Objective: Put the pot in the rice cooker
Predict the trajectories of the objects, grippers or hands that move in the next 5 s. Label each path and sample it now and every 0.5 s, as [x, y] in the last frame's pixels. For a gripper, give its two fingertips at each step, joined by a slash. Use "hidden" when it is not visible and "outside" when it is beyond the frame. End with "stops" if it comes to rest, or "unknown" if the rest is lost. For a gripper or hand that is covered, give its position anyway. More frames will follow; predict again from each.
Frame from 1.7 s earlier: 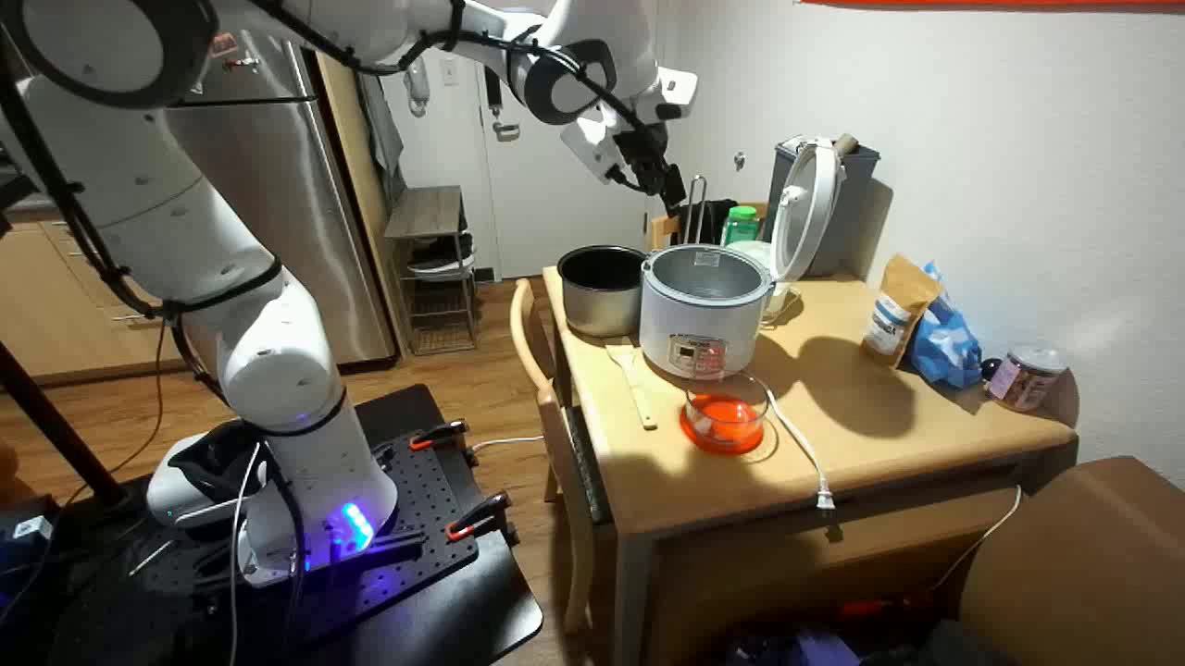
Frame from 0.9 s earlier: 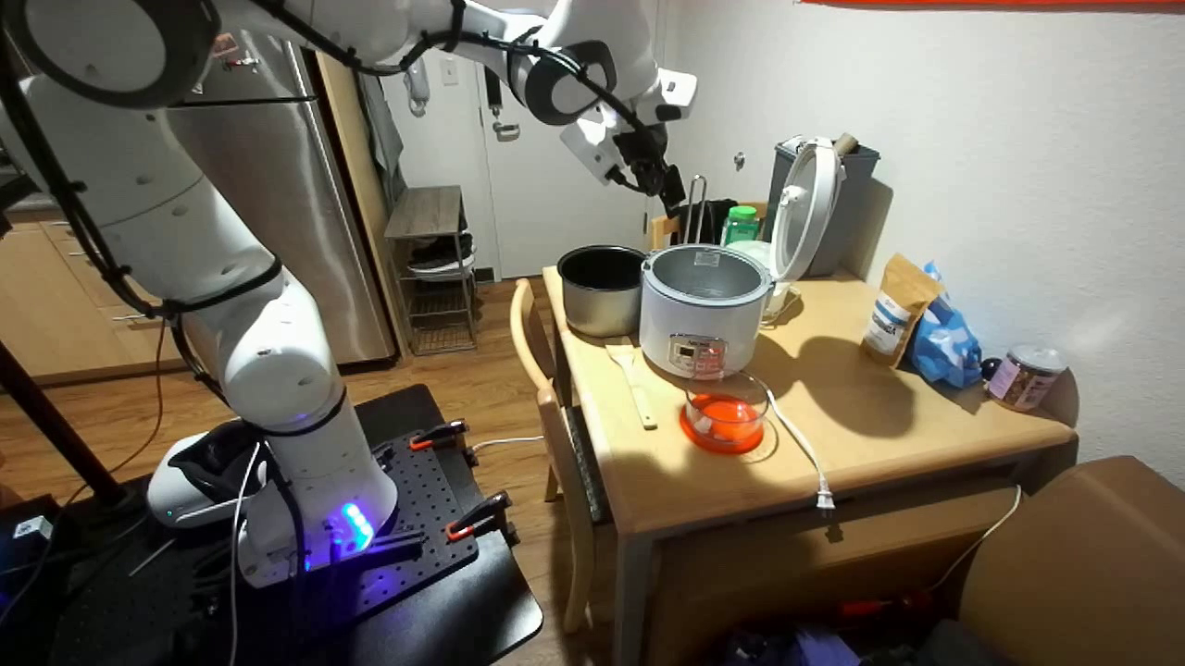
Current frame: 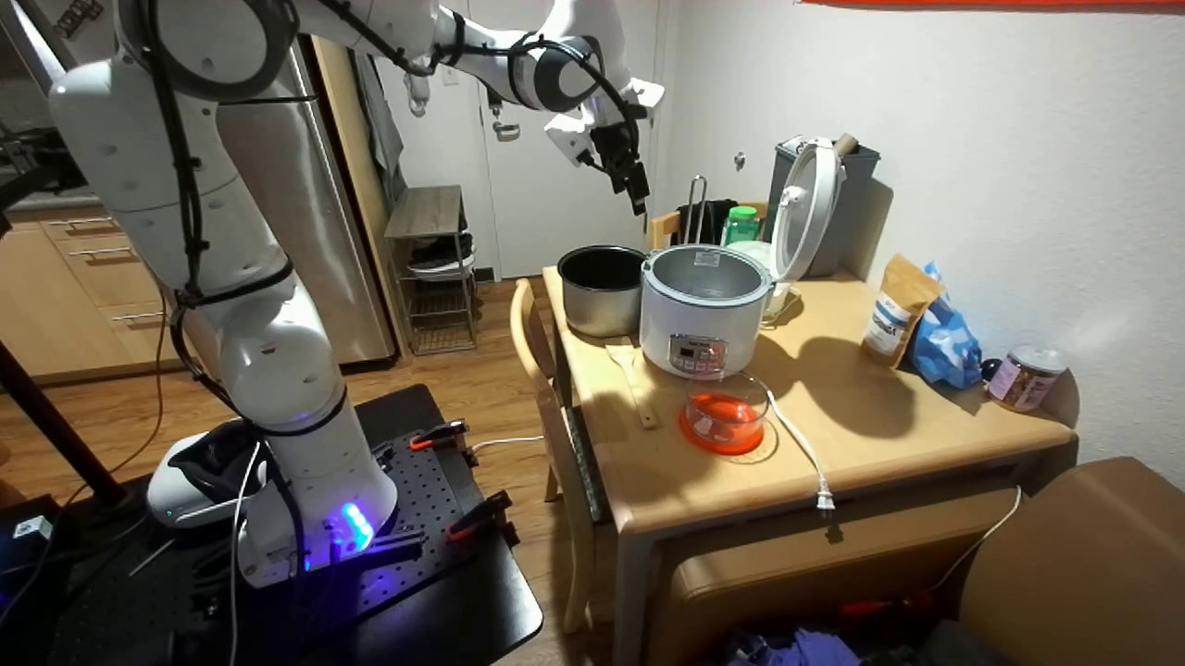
metal inner pot: [604, 290] [604, 290] [604, 290] [604, 290] [604, 290] [604, 290] [604, 290] [603, 290] [595, 281] [587, 271] [579, 257]
gripper: [640, 211]/[620, 192] [618, 224]/[604, 202] [587, 253]/[578, 231] [588, 265]/[576, 243] [579, 279]/[571, 257] [573, 293]/[574, 271] [576, 301]/[582, 281] [576, 299]/[578, 290] [579, 296]/[579, 294] [578, 294]/[579, 292] [574, 266]/[575, 264]

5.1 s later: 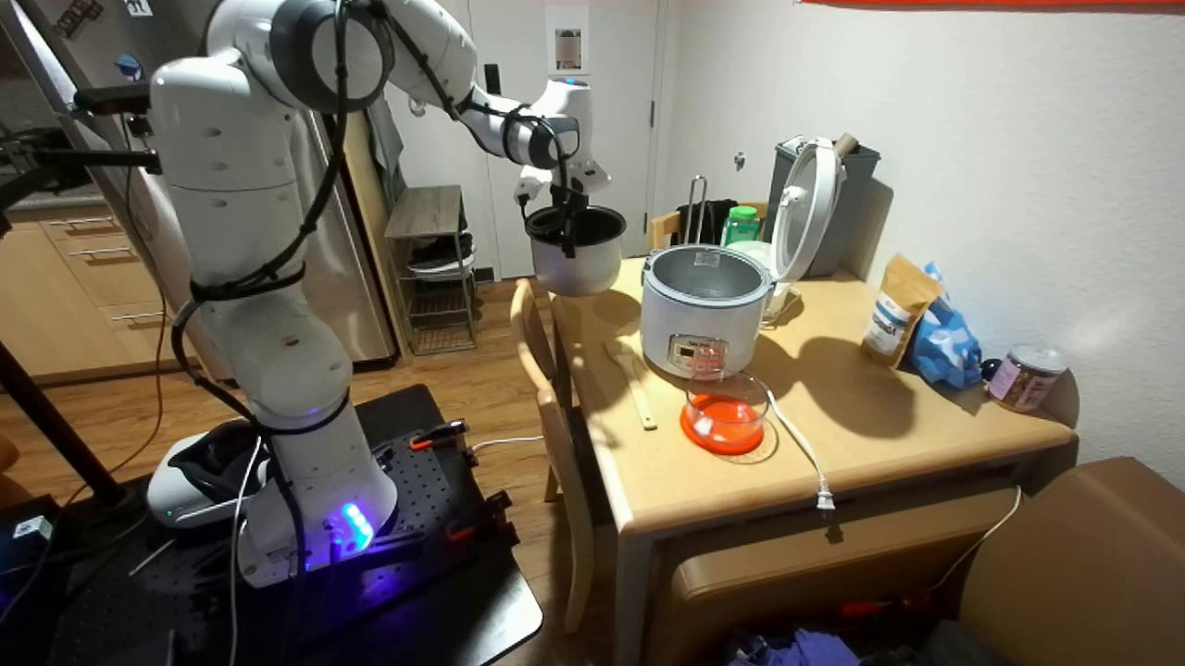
metal inner pot: [576, 250] [572, 222] [594, 191] [600, 199] [616, 202] [645, 198] [670, 199] [693, 207] [704, 218] [711, 229] [710, 236]
gripper: [571, 259]/[571, 257] [573, 227]/[573, 225] [597, 197]/[597, 195] [598, 197]/[598, 195] [617, 213]/[617, 211] [637, 202]/[638, 199] [654, 207]/[655, 205] [669, 214]/[671, 211] [674, 224]/[676, 222] [678, 234]/[680, 232] [674, 244]/[676, 242]

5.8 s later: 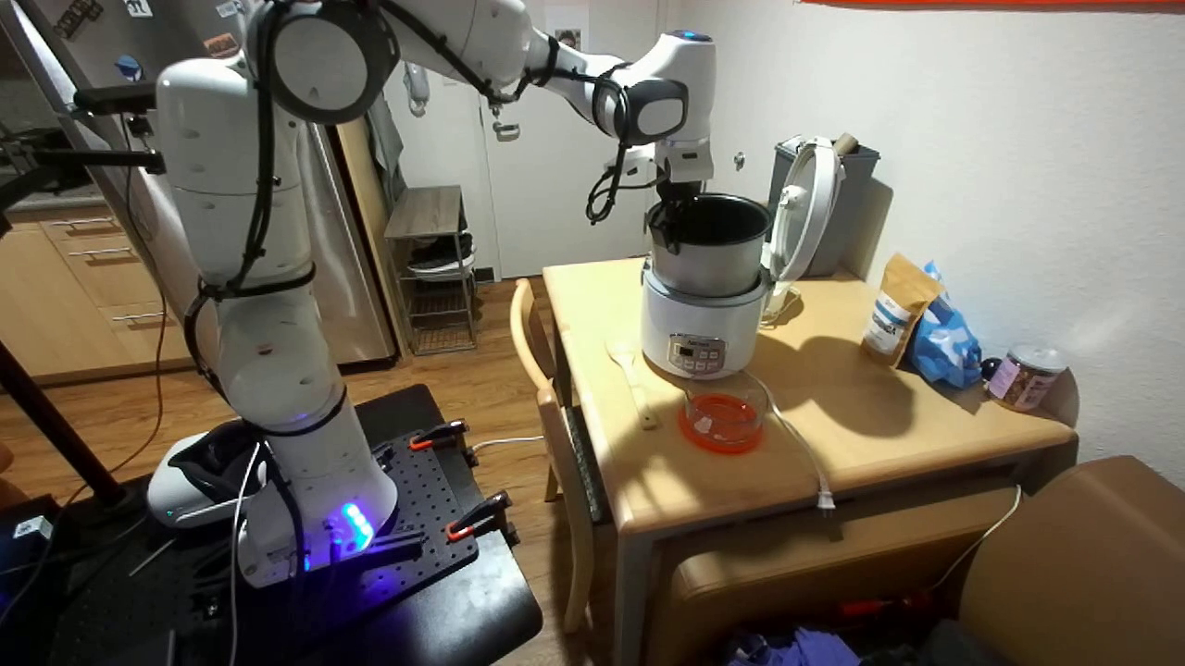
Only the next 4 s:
metal inner pot: [709, 248] [703, 257] [702, 263] [702, 267] [702, 277] [701, 288] [698, 298] stops
gripper: [673, 255]/[676, 252] [666, 264]/[668, 262] [665, 268]/[667, 266] [666, 272]/[668, 270] [666, 280]/[669, 278] [664, 290]/[666, 288] [661, 286]/[673, 276] [656, 254]/[682, 231] [633, 226]/[654, 201]

